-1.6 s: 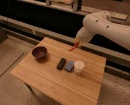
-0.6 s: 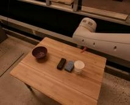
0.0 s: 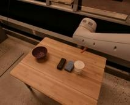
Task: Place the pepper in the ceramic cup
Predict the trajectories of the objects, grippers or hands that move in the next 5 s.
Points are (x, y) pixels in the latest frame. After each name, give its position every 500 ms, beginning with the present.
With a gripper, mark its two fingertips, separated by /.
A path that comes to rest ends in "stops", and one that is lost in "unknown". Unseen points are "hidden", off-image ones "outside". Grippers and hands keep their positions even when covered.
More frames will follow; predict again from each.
red chili pepper: (85, 49) (83, 48) (81, 48) (78, 48) (83, 59) (84, 59) (83, 57) (82, 58) (83, 59) (82, 60) (81, 61)
robot's right gripper: (88, 44)/(89, 45) (87, 45)/(88, 45) (79, 44)/(80, 45) (83, 49)/(84, 50) (87, 59)/(88, 59) (87, 55)/(88, 55) (86, 54)/(87, 54) (85, 55)/(86, 55) (86, 56)/(87, 57) (85, 56)/(86, 57) (83, 58)/(84, 58)

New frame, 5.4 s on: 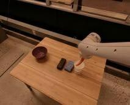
robot's right gripper: (83, 58)/(84, 59) (84, 58)/(85, 59) (83, 59)/(84, 59) (83, 59)/(84, 59) (83, 59)/(83, 59) (82, 59)/(83, 59) (82, 59)/(83, 59) (82, 59)/(83, 59) (82, 59)/(83, 59) (81, 59)/(85, 60) (77, 58)/(89, 61)

